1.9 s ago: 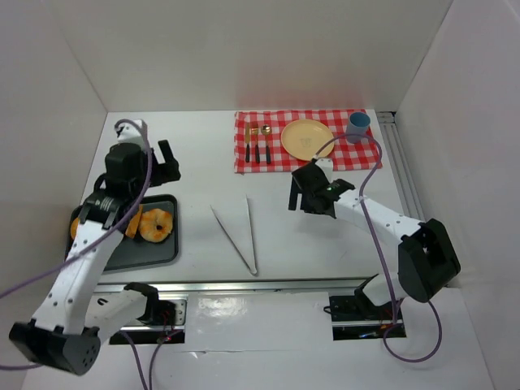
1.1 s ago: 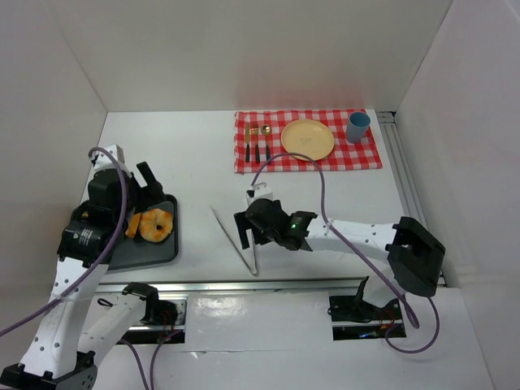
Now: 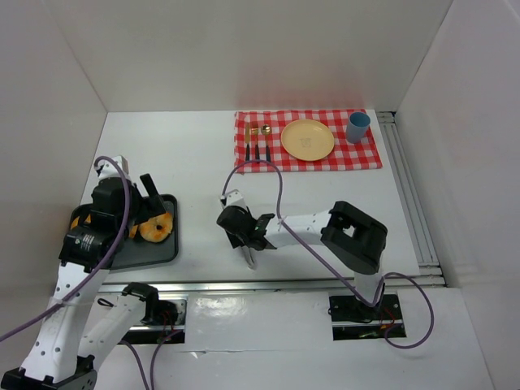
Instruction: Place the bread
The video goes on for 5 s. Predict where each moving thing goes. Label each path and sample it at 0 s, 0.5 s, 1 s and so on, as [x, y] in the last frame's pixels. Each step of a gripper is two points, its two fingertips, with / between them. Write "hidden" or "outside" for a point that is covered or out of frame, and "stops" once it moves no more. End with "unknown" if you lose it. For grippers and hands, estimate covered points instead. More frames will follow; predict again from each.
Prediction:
metal tongs: [239, 233] [224, 217] [199, 224] [189, 224] [189, 225] [192, 219] [213, 197] [306, 152] [316, 148] [305, 145] [250, 163]
orange bagel: [156, 225] [156, 225] [156, 225] [156, 225] [155, 223] [157, 217] [176, 187] [291, 128] [305, 132] [311, 135] [313, 138]
bread slice: [133, 222] [133, 222] [133, 222] [133, 222] [132, 222] [134, 222] [151, 222] stops
robot's left gripper: [131, 208]/[160, 198] [122, 203]/[153, 191] [113, 201]/[144, 187] [113, 203]/[144, 190] [112, 205]/[143, 191] [112, 205]/[143, 191] [113, 206]/[142, 191] [114, 205]/[143, 190] [116, 206]/[145, 191] [118, 206]/[147, 191] [116, 200]/[146, 186]
robot's right gripper: [234, 236]/[245, 231] [225, 223]/[231, 219] [193, 230]/[203, 222] [186, 232]/[196, 222] [191, 232]/[196, 227] [191, 225]/[194, 222] [214, 201]/[217, 198] [304, 153]/[308, 153] [318, 153]/[324, 154] [302, 135]/[316, 137] [230, 173]/[243, 169]

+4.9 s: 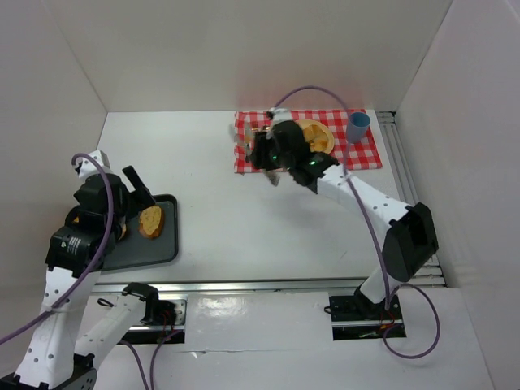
metal tongs: [258, 155] [192, 217] [178, 215] [179, 222] [181, 223] [185, 196] [263, 147] [303, 138] [314, 145] [315, 135] [287, 182]
bread slice: [151, 222] [151, 222] [151, 222] [151, 222] [148, 226] [151, 195] [239, 135] [287, 126] [298, 134] stops
robot's left gripper: [118, 203]/[147, 189] [111, 199]/[141, 184] [112, 201]/[142, 187] [112, 202]/[142, 188] [112, 202]/[142, 188] [112, 202]/[142, 188] [112, 202]/[143, 187] [114, 201]/[144, 187] [117, 201]/[147, 187] [120, 202]/[150, 189] [129, 209]/[159, 196]
robot's right gripper: [250, 158]/[262, 156] [187, 225]/[198, 218] [175, 222]/[185, 215] [177, 228]/[189, 221] [180, 229]/[183, 227] [181, 201]/[185, 199] [264, 142]/[268, 142] [302, 138]/[306, 138] [308, 148]/[317, 150] [308, 138]/[322, 141] [276, 171]/[290, 169]

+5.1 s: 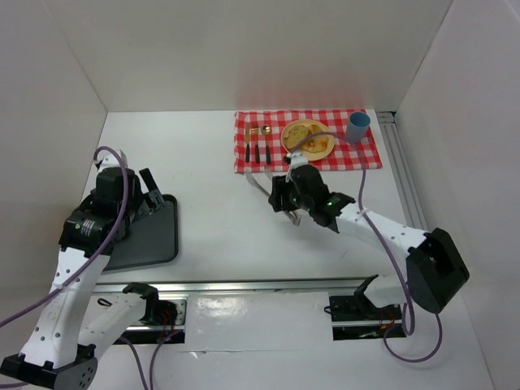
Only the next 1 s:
metal tongs: [278, 197] [263, 217] [257, 218]
robot's right gripper: [270, 199]/[284, 195] [255, 216]/[278, 209] [287, 176]/[314, 180]

